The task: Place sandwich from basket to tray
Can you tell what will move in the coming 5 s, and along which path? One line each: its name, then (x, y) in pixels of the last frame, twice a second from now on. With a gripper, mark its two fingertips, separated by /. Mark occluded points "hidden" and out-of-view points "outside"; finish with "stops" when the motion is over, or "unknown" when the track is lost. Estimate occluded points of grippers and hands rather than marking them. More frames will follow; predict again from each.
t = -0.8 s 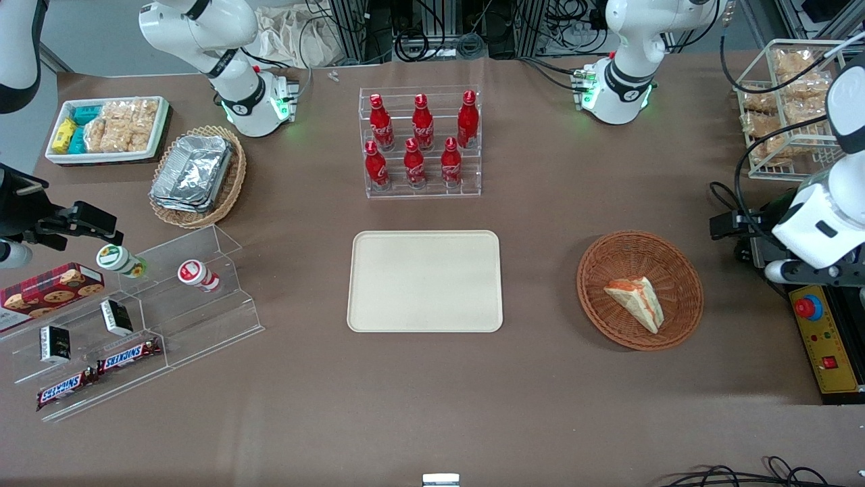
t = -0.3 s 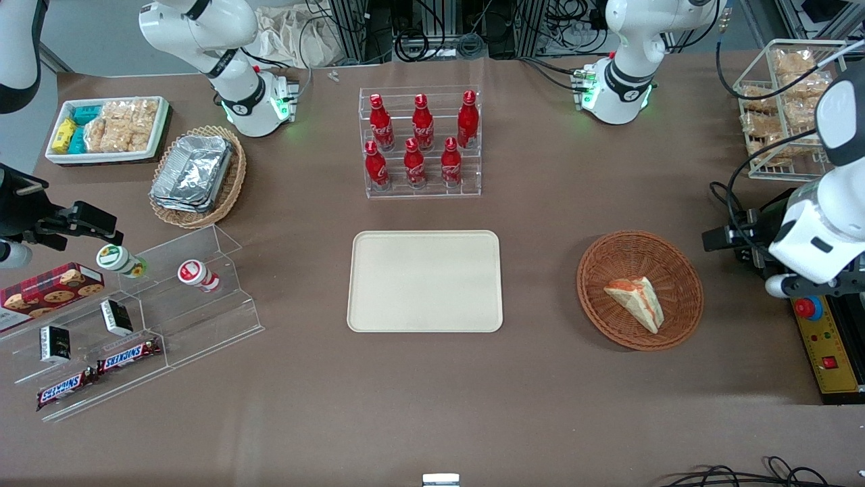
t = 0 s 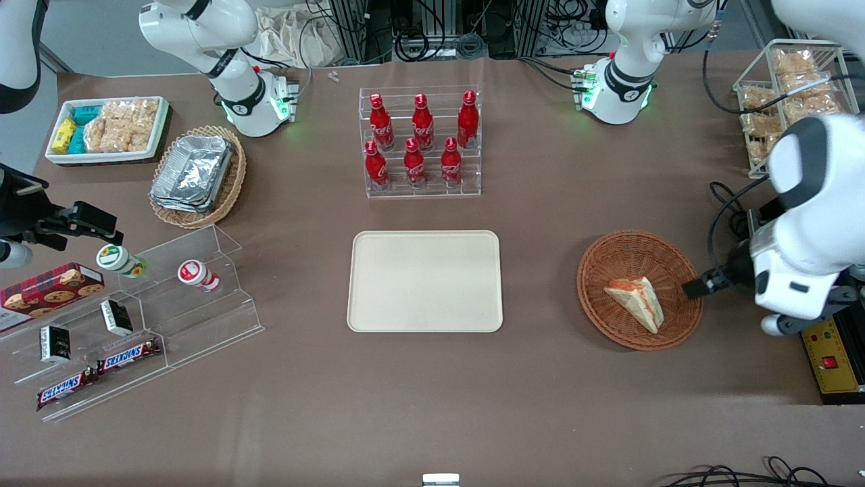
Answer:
triangular sandwich: (637, 302) (637, 302) (637, 302) (637, 302) (637, 306) (653, 299) (671, 281) (673, 272) hidden hidden hidden
gripper: (690, 298)/(731, 277) (656, 309)/(684, 282) (636, 312)/(664, 287) (630, 309)/(656, 285) (629, 308)/(645, 293) (644, 308)/(651, 300) (690, 270)/(698, 264) (604, 260)/(614, 258) (493, 285)/(502, 285) (472, 286)/(479, 286) (466, 282)/(483, 283)

